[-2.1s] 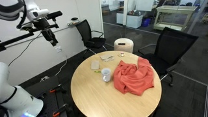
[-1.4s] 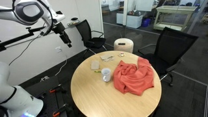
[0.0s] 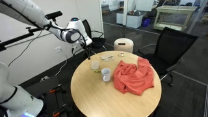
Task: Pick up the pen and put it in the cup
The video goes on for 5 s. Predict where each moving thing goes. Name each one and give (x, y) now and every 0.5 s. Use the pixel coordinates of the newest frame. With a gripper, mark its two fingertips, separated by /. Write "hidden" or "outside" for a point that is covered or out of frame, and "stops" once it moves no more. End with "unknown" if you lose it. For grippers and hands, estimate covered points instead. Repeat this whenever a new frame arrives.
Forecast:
green pen: (99, 72) (99, 72) (99, 72) (99, 72) (99, 72) (99, 72) (99, 72) (99, 71) (99, 70) (100, 67) (101, 60)
gripper: (90, 59)/(91, 53) (90, 60)/(91, 54) (91, 62)/(93, 56) (96, 66)/(98, 60) (99, 69)/(101, 63) (101, 71)/(103, 66) (102, 73)/(104, 68) (103, 73)/(104, 69) (103, 71)/(104, 70) (104, 67)/(104, 66) (105, 62)/(105, 61)

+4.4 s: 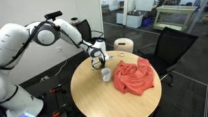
green pen: (100, 68) (101, 62) (101, 59) (101, 58) (101, 58) (103, 58) (106, 60) (108, 64) (107, 68) (107, 70) (107, 73)
gripper: (104, 69)/(104, 68) (105, 62)/(105, 61) (105, 59)/(105, 58) (105, 58)/(106, 57) (104, 57)/(105, 56) (106, 56)/(107, 55) (108, 58)/(109, 57) (109, 62)/(110, 61) (109, 66)/(110, 65) (109, 69)/(110, 68) (108, 70)/(111, 68)

